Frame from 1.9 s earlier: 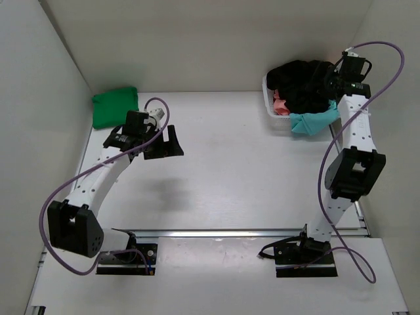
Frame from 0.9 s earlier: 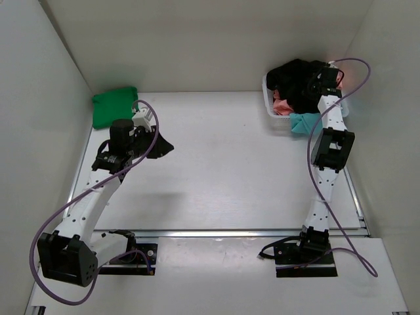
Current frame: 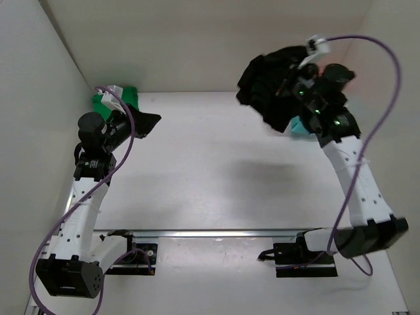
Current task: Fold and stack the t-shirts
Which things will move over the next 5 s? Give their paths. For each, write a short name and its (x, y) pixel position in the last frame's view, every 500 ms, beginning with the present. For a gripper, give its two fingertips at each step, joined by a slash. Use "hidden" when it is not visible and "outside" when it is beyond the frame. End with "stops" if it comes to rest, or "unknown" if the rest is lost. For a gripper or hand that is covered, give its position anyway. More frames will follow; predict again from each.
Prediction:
black t-shirt: (272, 85) (227, 150) (226, 151) (226, 152) (229, 152) (229, 149) (202, 106) (192, 88) (196, 87) (202, 111) (208, 152)
robot's left gripper: (159, 116)/(160, 116) (186, 146)/(194, 146) (199, 180)/(205, 178) (191, 171)/(201, 168) (204, 167)/(211, 165) (202, 167)/(202, 167) (140, 51)/(140, 51) (126, 42)/(126, 42) (135, 42)/(135, 42) (138, 62)/(138, 62) (152, 183)/(152, 183)
robot's right gripper: (261, 74)/(263, 73) (215, 139)/(232, 141) (245, 149)/(249, 150) (254, 163)/(267, 164) (253, 164)/(267, 164) (261, 158)/(263, 158) (288, 89)/(290, 89) (281, 75)/(284, 75) (264, 56)/(266, 56) (272, 86)/(274, 86) (265, 179)/(267, 179)

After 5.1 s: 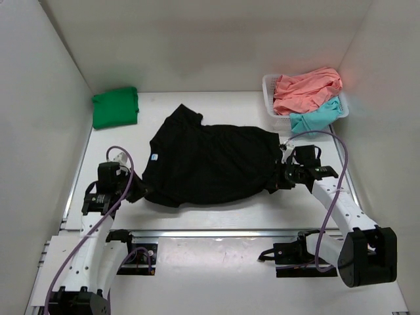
black t-shirt: (209, 161) (206, 153) (197, 101) (202, 129) (206, 167) (203, 162) (191, 84) (197, 117) (201, 144) (192, 108) (184, 77)
robot's left gripper: (153, 189)/(153, 189) (150, 153)/(150, 153) (113, 39)/(113, 39) (139, 158)/(139, 158) (150, 192)/(150, 192) (144, 142)/(144, 142) (126, 34)/(126, 34) (142, 123)/(142, 123) (145, 162)/(145, 162) (150, 131)/(150, 131) (129, 58)/(129, 58)
robot's right gripper: (266, 186)/(268, 186) (260, 152)/(262, 152) (271, 57)/(273, 56) (262, 162)/(264, 162) (266, 189)/(268, 190) (260, 150)/(262, 150) (265, 53)/(267, 52) (253, 134)/(255, 134) (258, 159)/(259, 159) (249, 110)/(251, 110) (267, 55)/(269, 54)

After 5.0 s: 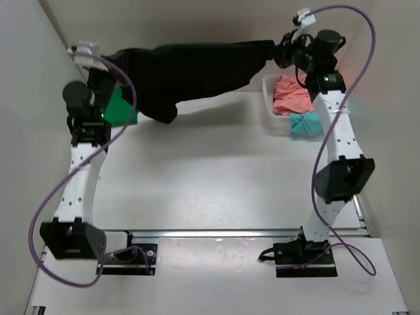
black t-shirt: (182, 73) (202, 127) (206, 156) (207, 167) (205, 166) (204, 166) (204, 170) (204, 178) stops
robot's left gripper: (128, 52)/(128, 52) (146, 160)/(146, 160) (152, 182)/(152, 182) (147, 185)/(147, 185) (132, 168)/(150, 161) (140, 171)/(158, 164) (150, 162)/(167, 155) (149, 177)/(167, 170) (158, 125)/(159, 125) (148, 141)/(157, 137) (146, 137)/(156, 134)
robot's right gripper: (266, 50)/(268, 50) (261, 163)/(263, 163) (269, 185)/(271, 185) (265, 180)/(268, 181) (274, 158)/(279, 159) (260, 159)/(263, 159) (250, 160)/(253, 160) (252, 176)/(254, 176) (252, 154)/(254, 154) (257, 142)/(259, 143) (258, 144)/(260, 145)

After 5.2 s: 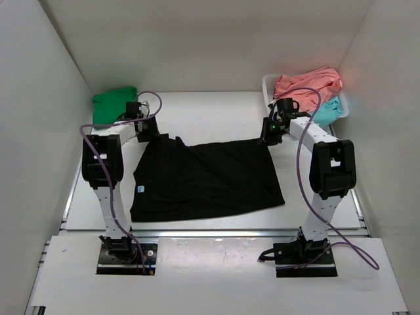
black t-shirt: (204, 180) (204, 179) (204, 179) (204, 179) (204, 180) (206, 183) (208, 189) (209, 191) (209, 192) (209, 192) (210, 183)
robot's left gripper: (151, 139)/(160, 137) (158, 138)/(158, 138) (159, 137)/(159, 137) (156, 136)/(156, 136) (152, 131)/(152, 131) (153, 151)/(153, 151) (148, 165)/(148, 165) (147, 181)/(147, 181) (143, 182)/(148, 180) (158, 182)/(163, 180) (181, 165)/(184, 163)
robot's right gripper: (259, 144)/(262, 145) (259, 132)/(267, 134) (259, 135)/(268, 137) (262, 139)/(263, 139) (264, 137)/(266, 137) (272, 150)/(274, 150) (279, 167)/(280, 168) (278, 174)/(280, 174) (277, 177)/(285, 179) (266, 166)/(269, 166) (259, 178)/(261, 178)

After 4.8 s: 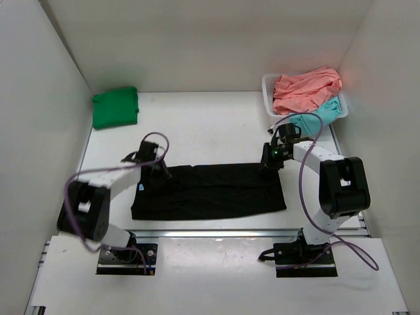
black t-shirt: (209, 192) (212, 170) (206, 164) (203, 159) (203, 160) (203, 160) (203, 160) (202, 162) (200, 164) (197, 166) (197, 166)
robot's left gripper: (169, 183)/(173, 181) (197, 127)/(200, 126) (210, 120)/(213, 119) (206, 110)/(210, 107) (183, 105)/(187, 102) (171, 119)/(175, 115) (169, 122)/(173, 118) (170, 122)/(174, 119) (171, 125)/(174, 122) (175, 132)/(178, 130) (183, 150)/(187, 148)
robot's right gripper: (259, 170)/(262, 170) (244, 191)/(245, 191) (216, 201)/(217, 201) (206, 183)/(209, 182) (216, 144)/(222, 143) (207, 142)/(213, 141) (206, 148)/(211, 147) (208, 148)/(210, 148) (201, 152)/(202, 151) (194, 154)/(200, 152) (209, 145)/(210, 144)

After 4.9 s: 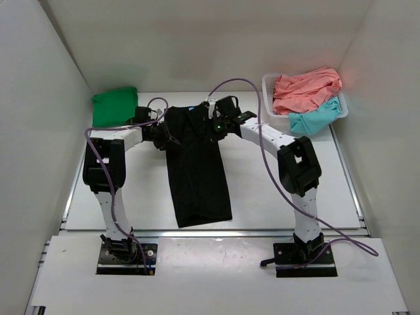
black t-shirt: (197, 166) (197, 165) (202, 154) (205, 149) (205, 149) (205, 149) (204, 151) (204, 145) (202, 136) stops
robot's left gripper: (177, 147)/(181, 145) (194, 153)/(197, 151) (207, 125)/(210, 123) (196, 123)/(196, 123) (180, 194)/(190, 192) (178, 202)/(190, 199) (188, 199)/(188, 199) (183, 185)/(183, 185) (182, 143)/(182, 143) (177, 142)/(178, 141) (174, 173)/(188, 164)
robot's right gripper: (204, 142)/(205, 141) (211, 167)/(213, 166) (213, 166)/(214, 166) (222, 151)/(226, 150) (237, 188)/(245, 187) (231, 197)/(240, 197) (230, 199)/(232, 199) (230, 186)/(231, 186) (224, 138)/(226, 138) (228, 140)/(234, 141) (226, 163)/(236, 164)

